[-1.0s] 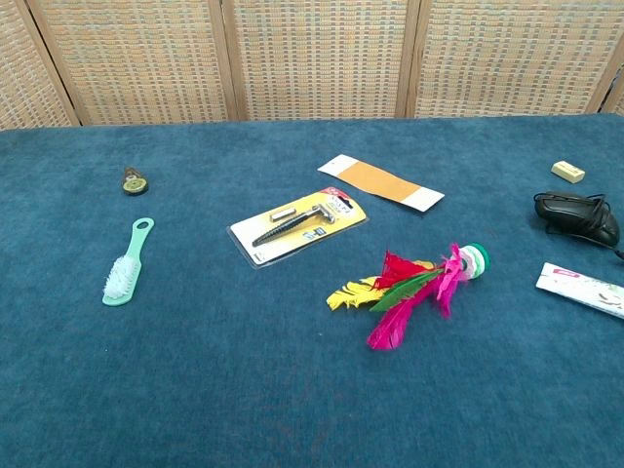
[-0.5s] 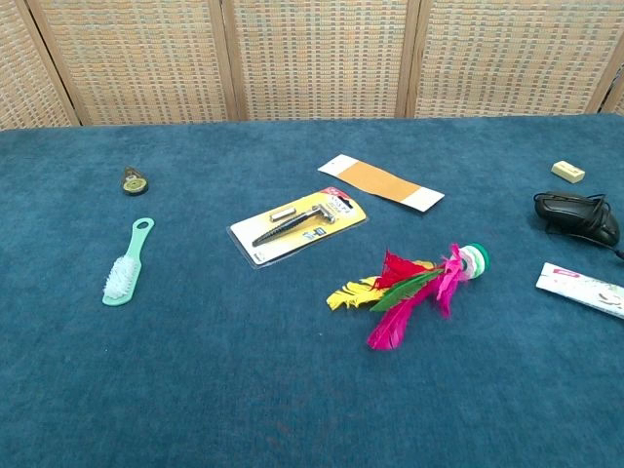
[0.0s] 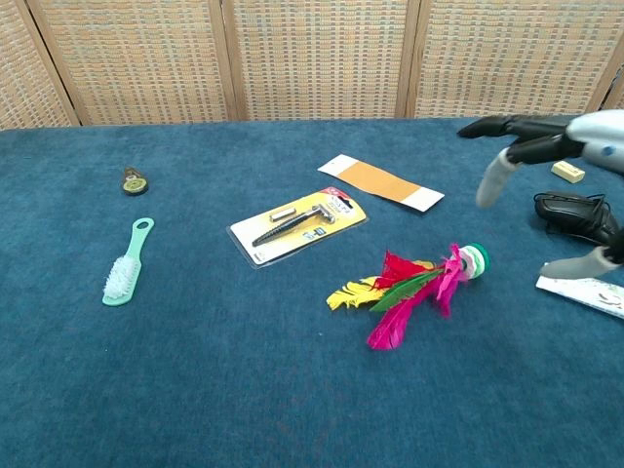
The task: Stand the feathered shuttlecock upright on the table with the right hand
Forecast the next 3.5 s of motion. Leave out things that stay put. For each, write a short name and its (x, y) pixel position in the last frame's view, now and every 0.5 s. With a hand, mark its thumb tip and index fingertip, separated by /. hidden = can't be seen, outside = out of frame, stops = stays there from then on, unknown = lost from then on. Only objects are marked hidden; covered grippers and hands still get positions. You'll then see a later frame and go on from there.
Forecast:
colorful feathered shuttlecock: (412, 288) (412, 288) (412, 287) (410, 284) (402, 279) (355, 212) (356, 207) (356, 205)
right robot hand: (543, 271)/(482, 204) (448, 316)/(397, 271) (414, 303)/(384, 276) (395, 286)/(384, 279) (387, 273)/(380, 268) (366, 182)/(360, 175) (405, 199)/(386, 138) (527, 193)/(499, 93)

